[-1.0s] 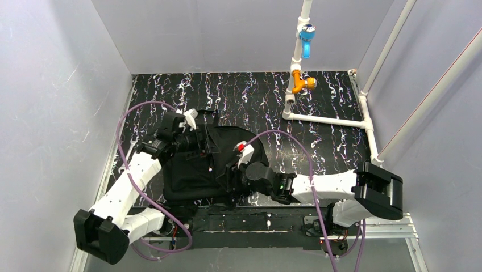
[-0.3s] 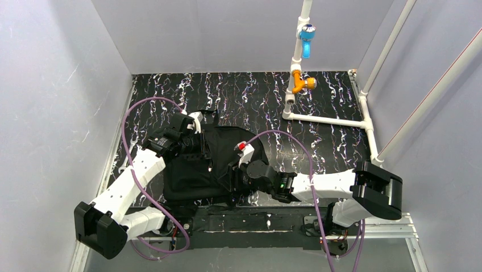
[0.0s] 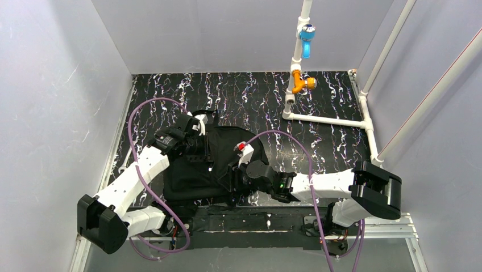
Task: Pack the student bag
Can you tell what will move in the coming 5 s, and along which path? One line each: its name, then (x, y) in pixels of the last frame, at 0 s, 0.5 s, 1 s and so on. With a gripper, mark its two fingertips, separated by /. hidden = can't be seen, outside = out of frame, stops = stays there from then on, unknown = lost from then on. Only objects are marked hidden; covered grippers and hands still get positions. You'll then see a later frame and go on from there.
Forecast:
right gripper: (231, 192)/(230, 174) (232, 192)/(230, 174) (231, 192)/(229, 173) (228, 190)/(226, 172) (218, 187)/(215, 172) (218, 187)/(216, 175) (222, 188)/(219, 176) stops

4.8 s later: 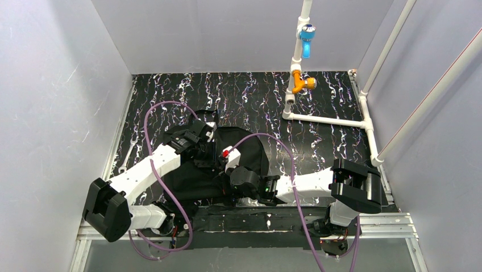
left gripper: (218, 166)/(212, 168) (214, 164)/(209, 167) (211, 161)/(207, 165) (214, 157)/(209, 161) (212, 153)/(208, 157) (204, 133)/(200, 136) (205, 126)/(201, 130) (200, 115)/(191, 122) (218, 145)/(206, 149) (201, 151)/(191, 157) (200, 149)/(193, 154)
right gripper: (224, 189)/(221, 176) (224, 189)/(221, 176) (223, 188)/(221, 174) (220, 185)/(218, 170) (221, 185)/(220, 170) (222, 188)/(221, 173) (221, 189)/(219, 174) (210, 197)/(209, 183) (240, 182)/(239, 161) (217, 178)/(214, 164) (208, 187)/(205, 173)

